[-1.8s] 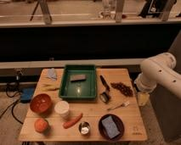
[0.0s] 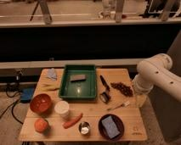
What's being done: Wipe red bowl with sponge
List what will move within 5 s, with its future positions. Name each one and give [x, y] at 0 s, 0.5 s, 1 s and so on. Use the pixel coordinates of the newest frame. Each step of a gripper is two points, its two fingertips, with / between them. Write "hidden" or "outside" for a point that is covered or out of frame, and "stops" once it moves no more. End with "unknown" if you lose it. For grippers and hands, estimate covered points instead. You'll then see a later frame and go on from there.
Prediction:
robot's right gripper: [137, 106]/[131, 86] [133, 109]/[126, 88] [128, 111]/[121, 89] [122, 113]/[114, 92] [115, 116]/[108, 94] [115, 119]/[108, 97] [118, 127]/[112, 104] [119, 131]/[116, 111] [118, 135]/[115, 114] [116, 139]/[114, 116] [113, 136]/[112, 121]

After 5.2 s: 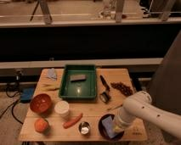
blue sponge: [111, 127] [111, 127] [111, 126] [111, 126] [111, 128] [111, 132] [111, 133] [108, 130] [103, 127] [97, 123] [91, 119]
purple bowl: [111, 128] [111, 127] [112, 127] [112, 127] [112, 129] [112, 132] stops
robot's right gripper: [113, 134]/[112, 123] [113, 138]/[112, 119] [113, 138]/[112, 117] [113, 138]/[112, 117] [112, 136]/[111, 120] [112, 133]/[111, 124] [112, 129]/[112, 127] [112, 127]/[112, 126] [112, 120]/[112, 118] [110, 112]/[110, 110] [96, 104]/[96, 103]

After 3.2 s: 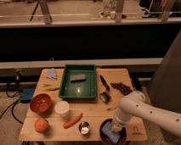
blue sponge: [111, 133] [106, 129] [100, 125] [95, 122] [89, 118] [84, 114] [78, 111] [72, 107] [67, 103] [61, 100] [57, 98]
robot's right gripper: [112, 129]/[112, 127] [111, 125]/[111, 124] [112, 116]/[112, 115] [105, 109]/[105, 107] [92, 102]/[92, 100] [90, 101]/[90, 100] [83, 99]/[83, 97] [74, 96]/[74, 94] [67, 95]/[67, 93] [60, 94]/[60, 93] [54, 95]/[54, 94]

